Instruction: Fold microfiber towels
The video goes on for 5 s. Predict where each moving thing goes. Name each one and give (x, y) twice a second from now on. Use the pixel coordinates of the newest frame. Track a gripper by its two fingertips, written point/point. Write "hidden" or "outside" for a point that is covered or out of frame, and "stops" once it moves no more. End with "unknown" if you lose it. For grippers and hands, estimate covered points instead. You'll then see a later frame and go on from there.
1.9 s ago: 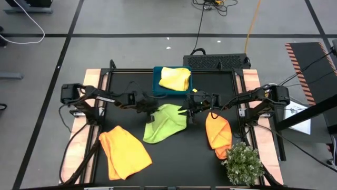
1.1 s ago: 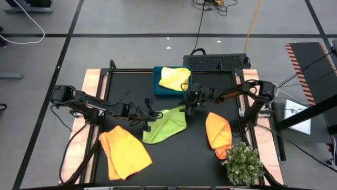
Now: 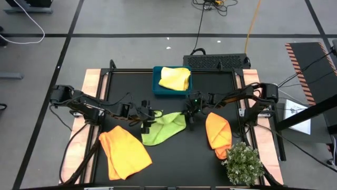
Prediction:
green microfiber towel: (162, 127) (162, 127) (162, 127) (162, 127) (162, 127) (162, 127) (162, 127) (162, 126) (163, 122) (161, 116) (158, 108)
left gripper: (156, 121)/(157, 114) (160, 121)/(162, 111) (159, 122)/(162, 114) (154, 123)/(160, 117) (149, 122)/(156, 118) (144, 121)/(151, 119) (144, 119)/(147, 118) (143, 117)/(145, 116) (149, 109)/(149, 108) (146, 103)/(146, 102) (138, 99)/(137, 97)
right gripper: (181, 114)/(181, 112) (180, 114)/(181, 112) (180, 114)/(181, 112) (180, 114)/(181, 112) (180, 114)/(181, 112) (180, 114)/(181, 112) (180, 114)/(181, 112) (180, 114)/(181, 112) (181, 114)/(181, 113) (182, 111)/(182, 109) (183, 106)/(184, 104)

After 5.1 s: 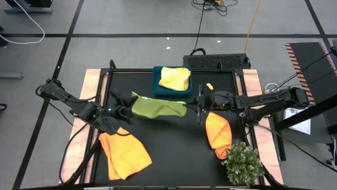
green microfiber towel: (157, 107) (157, 105) (163, 110) (180, 128) (191, 134) (191, 135) (191, 135) (190, 135) (187, 133) (179, 128) (171, 123)
left gripper: (137, 98)/(136, 97) (137, 95)/(136, 93) (141, 107)/(140, 106) (141, 116)/(140, 114) (147, 116)/(147, 112) (165, 119)/(165, 114) (174, 120)/(173, 114) (173, 120)/(173, 117) (169, 118)/(168, 117) (159, 113)/(158, 112) (149, 108)/(149, 106)
right gripper: (183, 105)/(184, 103) (184, 98)/(185, 96) (186, 112)/(186, 110) (188, 114)/(189, 112) (188, 109)/(188, 108) (187, 111)/(187, 109) (187, 111)/(187, 109) (187, 111)/(187, 110) (186, 111)/(187, 109) (186, 109)/(187, 108) (186, 108)/(187, 106)

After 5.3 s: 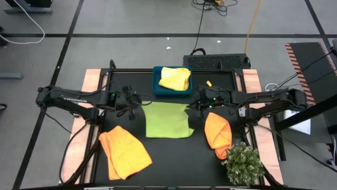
green microfiber towel: (166, 120) (168, 126) (168, 128) (168, 126) (169, 123) (171, 121) (172, 123) (172, 126) stops
left gripper: (143, 105)/(143, 103) (143, 114)/(142, 112) (141, 115)/(140, 114) (141, 112)/(141, 111) (144, 107)/(143, 105) (146, 105)/(146, 103) (150, 110)/(150, 109) (148, 121)/(148, 120) (147, 132)/(147, 130) (150, 130)/(150, 126) (152, 127)/(152, 123)
right gripper: (186, 107)/(187, 106) (189, 118)/(190, 116) (191, 122)/(192, 120) (191, 115)/(192, 113) (192, 107)/(192, 105) (194, 104)/(195, 102) (194, 109)/(194, 108) (187, 126)/(188, 125) (185, 132)/(186, 130) (185, 132)/(186, 129) (185, 133)/(185, 128)

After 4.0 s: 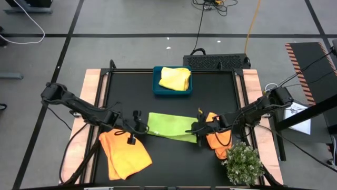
left gripper: (147, 132)/(147, 130) (150, 130)/(150, 126) (152, 127)/(152, 123) (154, 124)/(154, 119) (157, 123)/(157, 119) (158, 123)/(158, 119) (174, 122)/(173, 117) (185, 123)/(186, 117) (189, 123)/(191, 118) (189, 121)/(190, 119) (189, 119)/(190, 118)
right gripper: (185, 132)/(186, 130) (185, 132)/(186, 129) (185, 133)/(185, 128) (187, 131)/(187, 125) (193, 123)/(194, 118) (196, 125)/(197, 119) (193, 123)/(194, 119) (191, 121)/(192, 119) (190, 121)/(191, 119) (191, 122)/(192, 119) (193, 124)/(194, 120)

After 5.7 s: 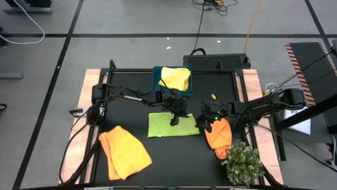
green microfiber towel: (173, 125) (174, 122) (174, 120) (173, 125) (171, 130) (169, 132) (167, 129) (167, 119) (168, 121) (173, 132) (174, 141)
left gripper: (189, 118)/(189, 116) (190, 113)/(190, 112) (190, 111)/(190, 109) (180, 117)/(180, 115) (170, 123)/(170, 121) (164, 123)/(164, 121) (164, 112)/(164, 111) (164, 104)/(163, 103) (164, 110)/(163, 109) (165, 126)/(165, 125) (168, 134)/(167, 132)
right gripper: (195, 127)/(196, 121) (200, 127)/(201, 122) (194, 122)/(195, 121) (192, 124)/(193, 123) (190, 126)/(190, 125) (187, 124)/(188, 122) (183, 115)/(184, 113) (182, 106)/(183, 105) (185, 114)/(185, 112) (189, 127)/(189, 126) (191, 133)/(192, 132)

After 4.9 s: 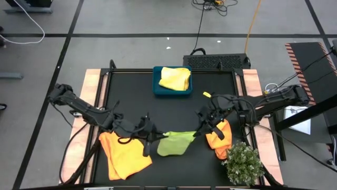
green microfiber towel: (175, 143) (170, 133) (166, 121) (166, 124) (166, 126) (165, 129) stops
left gripper: (168, 137)/(168, 136) (166, 119)/(165, 117) (162, 105)/(161, 103) (159, 113)/(159, 112) (157, 122)/(157, 121) (154, 131)/(154, 129) (152, 132)/(155, 127) (149, 126)/(151, 123) (151, 119)/(150, 114) (155, 119)/(155, 113) (160, 120)/(160, 113)
right gripper: (193, 136)/(193, 135) (186, 121)/(186, 120) (180, 107)/(181, 105) (179, 116)/(179, 114) (178, 125)/(178, 123) (176, 134)/(177, 132) (176, 135)/(177, 130) (178, 131)/(177, 125) (180, 122)/(179, 117) (180, 119)/(179, 113) (179, 120)/(179, 114)

